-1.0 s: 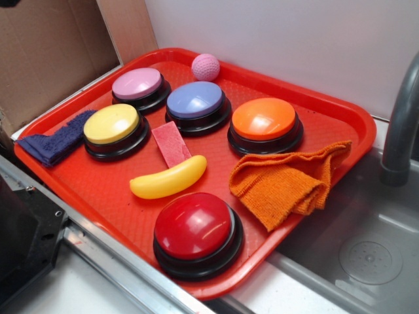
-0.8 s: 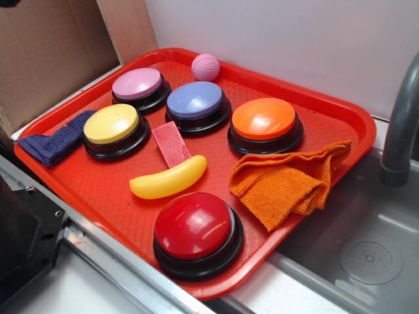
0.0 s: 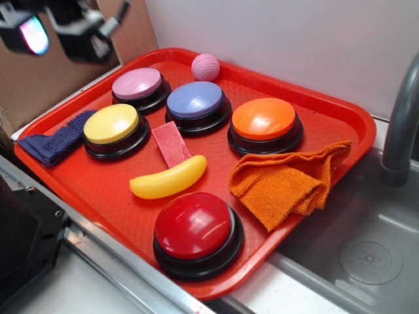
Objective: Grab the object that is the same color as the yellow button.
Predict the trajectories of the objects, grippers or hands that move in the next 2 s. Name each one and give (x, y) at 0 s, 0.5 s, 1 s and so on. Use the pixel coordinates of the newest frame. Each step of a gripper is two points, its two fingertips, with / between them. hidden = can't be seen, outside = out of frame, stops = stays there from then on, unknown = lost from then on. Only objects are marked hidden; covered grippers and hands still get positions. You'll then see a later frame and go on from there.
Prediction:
yellow toy banana: (169, 180) (169, 180) (169, 180) (151, 178) (140, 177)
robot's right gripper: (48, 50)/(99, 56) (122, 125)/(173, 129) (156, 171)/(204, 180) (168, 187)/(204, 192) (147, 144)/(178, 150)

